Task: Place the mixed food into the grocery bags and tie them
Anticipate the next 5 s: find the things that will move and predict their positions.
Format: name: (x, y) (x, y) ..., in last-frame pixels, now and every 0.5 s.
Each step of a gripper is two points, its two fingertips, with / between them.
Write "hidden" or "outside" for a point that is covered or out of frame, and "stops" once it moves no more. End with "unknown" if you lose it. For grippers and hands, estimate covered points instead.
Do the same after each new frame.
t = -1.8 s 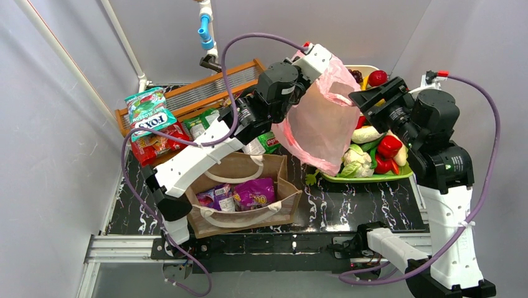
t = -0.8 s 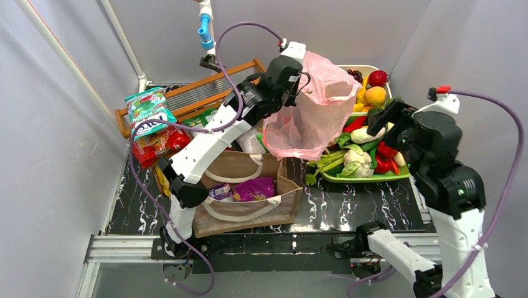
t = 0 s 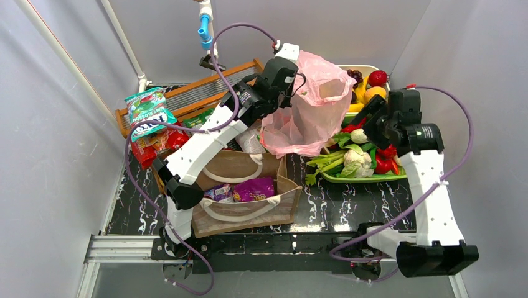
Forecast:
dark purple mangosteen: hidden (350, 96) (350, 96) hidden (350, 96) (350, 96) (351, 96) (353, 92) (356, 99) (356, 106) (349, 116)
left gripper: (293, 99)/(296, 95) (286, 97)/(289, 93) (283, 94)/(287, 90) (289, 93)/(292, 90) stops
right gripper: (351, 123)/(364, 134) (348, 94)/(361, 105) (346, 80)/(360, 91) (346, 79)/(360, 92) (348, 84)/(360, 99) (348, 85)/(359, 100) (348, 87)/(357, 101) (349, 85)/(355, 99) (351, 92)/(356, 106) (351, 100)/(356, 114) (342, 109)/(348, 123)

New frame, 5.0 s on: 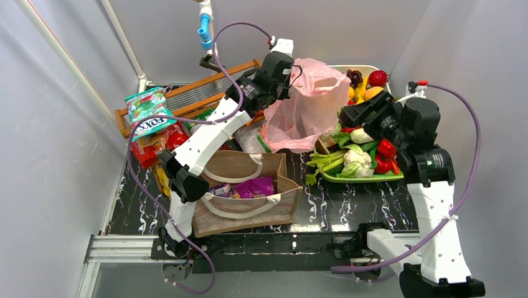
pink plastic bag: (306, 106) (306, 106) (304, 106) (303, 110) (305, 117) (306, 121) stops
dark purple mangosteen: (349, 117) (336, 114) (324, 113) (308, 132) (299, 151) stops
left gripper: (289, 95)/(292, 91) (290, 96)/(294, 93) (291, 98)/(294, 95) (290, 101)/(293, 98) (290, 101)/(293, 98) (288, 102)/(292, 99) (287, 105)/(290, 101) (284, 104)/(288, 101) (283, 103)/(286, 100) (280, 102)/(283, 99) (278, 101)/(281, 98)
right gripper: (342, 110)/(347, 124) (329, 107)/(336, 121) (318, 106)/(326, 119) (313, 107)/(325, 119) (314, 107)/(331, 118) (324, 102)/(340, 117) (338, 88)/(348, 103) (352, 76)/(366, 85) (361, 77)/(377, 83) (367, 80)/(383, 87) (367, 85)/(385, 94)

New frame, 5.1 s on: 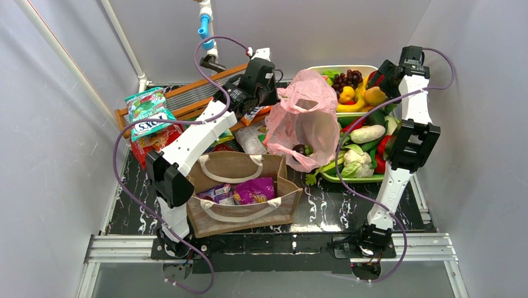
round orange fruit: (375, 95) (374, 95) (372, 95) (373, 80) (370, 68) (368, 68) (354, 80) (331, 117) (318, 129) (314, 127) (312, 130)
right gripper: (367, 86)/(385, 95) (366, 88)/(384, 98) (366, 88)/(382, 99) (366, 73)/(383, 85) (363, 62)/(380, 75) (361, 63)/(380, 77) (345, 77)/(364, 92) (322, 119)/(342, 131) (310, 130)/(330, 139) (305, 127)/(325, 135) (303, 129)/(326, 136)

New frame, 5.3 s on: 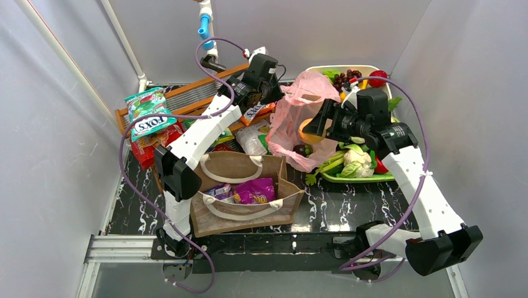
round orange fruit: (311, 131) (301, 147) (295, 156) stops
white radish with leaves: hidden hidden hidden (367, 133) (367, 133) (367, 133) (367, 133) (367, 130) (356, 120) (339, 122) (321, 137)
right gripper: (302, 131)/(326, 137) (305, 133)/(328, 138) (316, 135)/(332, 143) (339, 136)/(351, 144) (350, 126)/(363, 138) (355, 122)/(369, 137) (359, 123)/(372, 138) (362, 121)/(373, 135) (351, 117)/(365, 130) (334, 121)/(352, 134) (318, 137)/(336, 149)

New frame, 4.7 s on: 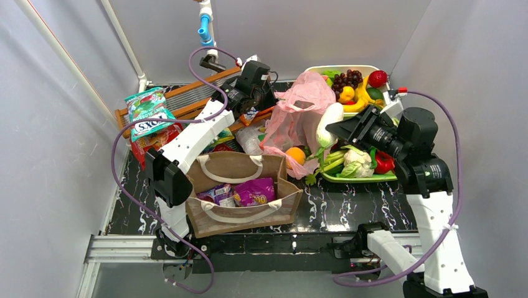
white radish with leaves: (329, 127) (312, 147) (306, 129) (306, 125) (303, 136) stops
right gripper: (325, 128)/(344, 139) (311, 147)/(328, 158) (303, 126)/(319, 135) (303, 116)/(319, 123) (305, 117)/(324, 123) (313, 121)/(333, 127) (328, 136)/(341, 147) (343, 152)/(357, 158) (352, 159)/(366, 165) (361, 157)/(373, 167) (367, 156)/(375, 168)

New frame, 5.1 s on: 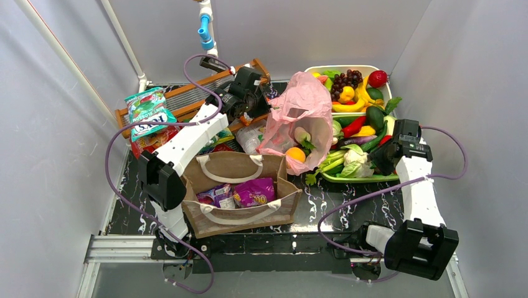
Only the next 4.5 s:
long green chili pepper: (375, 142) (374, 141) (367, 123) (357, 106) (335, 96) (325, 110) (317, 144) (318, 160) (321, 158) (323, 128)
dark green avocado: (375, 118) (375, 117) (372, 92) (356, 93) (351, 97) stops
left gripper: (270, 109)/(272, 105) (269, 109)/(271, 105) (269, 108)/(272, 104) (270, 107)/(272, 104) (270, 106)/(272, 103) (275, 98)/(277, 94) (280, 90)/(281, 86) stops
right gripper: (369, 156)/(375, 169) (369, 159)/(374, 167) (365, 145)/(370, 149) (361, 133)/(365, 137) (347, 133)/(351, 137) (341, 153)/(346, 157) (337, 182)/(342, 186) (337, 195)/(341, 199) (339, 191)/(343, 194) (332, 153)/(336, 156)

